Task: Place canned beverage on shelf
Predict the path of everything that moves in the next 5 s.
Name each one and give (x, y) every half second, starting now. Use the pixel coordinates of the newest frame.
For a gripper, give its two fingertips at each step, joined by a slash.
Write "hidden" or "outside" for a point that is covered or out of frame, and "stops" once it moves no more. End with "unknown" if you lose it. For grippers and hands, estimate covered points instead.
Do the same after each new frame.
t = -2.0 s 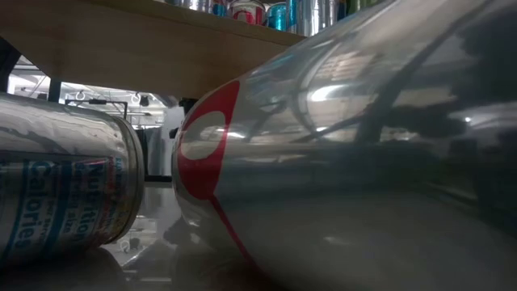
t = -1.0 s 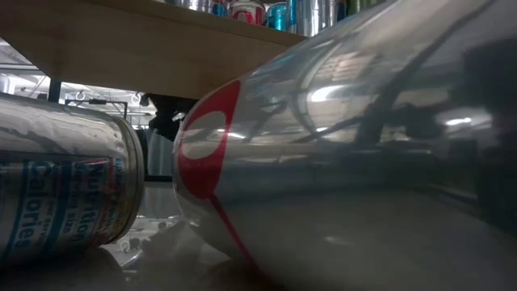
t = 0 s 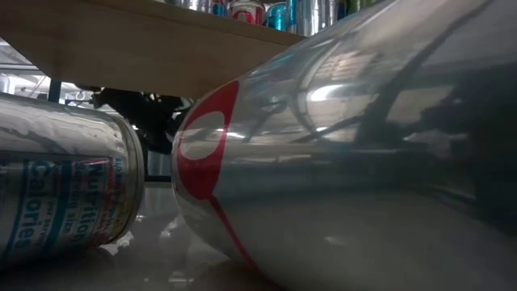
red soda can: hidden hidden hidden hidden hidden hidden hidden (158, 146) (127, 115) (110, 98) (105, 94)
black gripper: (179, 164)/(202, 154) (185, 172)/(206, 163) (187, 174)/(207, 166) (189, 174)/(206, 168) (189, 174)/(205, 168) (188, 173)/(204, 167) (176, 165)/(192, 160) (148, 143)/(164, 138) (118, 111)/(133, 105) (99, 93)/(118, 88) (92, 89)/(114, 84)

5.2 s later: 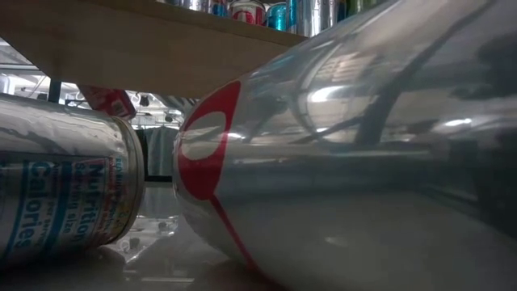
red soda can: (104, 94) (103, 95) (97, 116) (123, 137) (133, 144) (137, 151) stops
black gripper: (91, 89)/(114, 84) (90, 91)/(114, 86) (84, 120)/(111, 119) (114, 141)/(131, 142) (125, 145)/(143, 147) (127, 149)/(144, 152) (124, 151)/(142, 154) (123, 151)/(141, 154) (123, 151)/(143, 154) (125, 149)/(147, 152) (142, 142)/(156, 143)

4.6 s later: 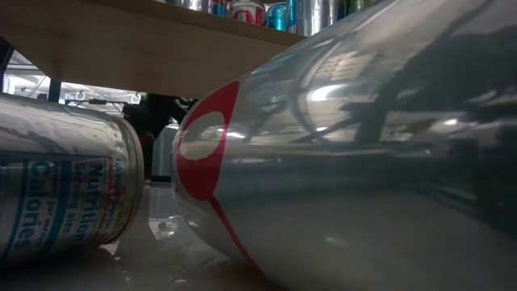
black gripper: (125, 149)/(148, 151) (146, 141)/(158, 141) (162, 125)/(173, 127) (147, 123)/(168, 122) (139, 126)/(163, 125) (130, 133)/(157, 135) (130, 139)/(155, 143) (131, 142)/(154, 145) (129, 144)/(151, 147) (130, 147)/(149, 150) (138, 151)/(151, 151)

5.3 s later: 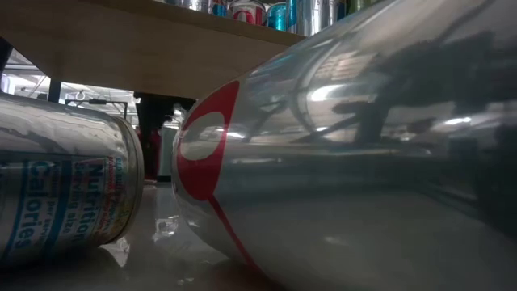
red soda can: (144, 155) (153, 155) (160, 155) stops
black gripper: (145, 154)/(153, 148) (150, 152)/(164, 147) (155, 151)/(172, 146) (157, 149)/(174, 146) (165, 149)/(179, 146) (172, 146)/(183, 144) (170, 139)/(184, 138) (166, 132)/(184, 132) (161, 124)/(183, 125) (153, 127)/(181, 129) (146, 136)/(177, 139)

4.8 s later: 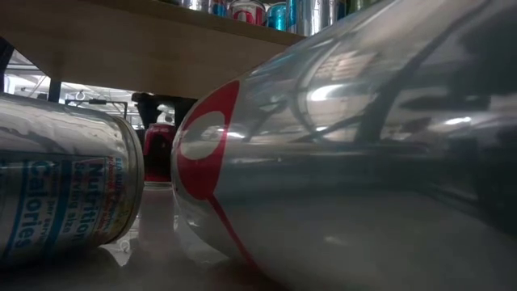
red soda can: (159, 154) (159, 154) (160, 154) (161, 154) (167, 154) (173, 154) (174, 154) stops
black gripper: (147, 133)/(178, 136) (143, 143)/(175, 146) (142, 153)/(172, 155) (146, 162)/(174, 163) (156, 169)/(180, 166) (163, 171)/(184, 167) (165, 171)/(186, 167) (167, 171)/(187, 167) (170, 168)/(190, 166) (172, 165)/(192, 164) (174, 161)/(195, 160)

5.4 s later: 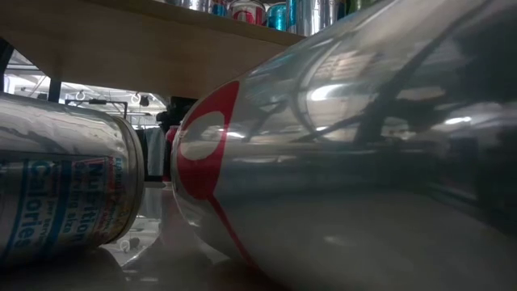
red soda can: (179, 154) (180, 154) (180, 154) (181, 154) (187, 127) (179, 84) hidden hidden hidden hidden hidden
black gripper: (175, 158)/(197, 158) (172, 155)/(196, 156) (172, 155)/(195, 156) (173, 154)/(195, 155) (181, 125)/(202, 126) (170, 81)/(193, 82) outside outside outside outside outside

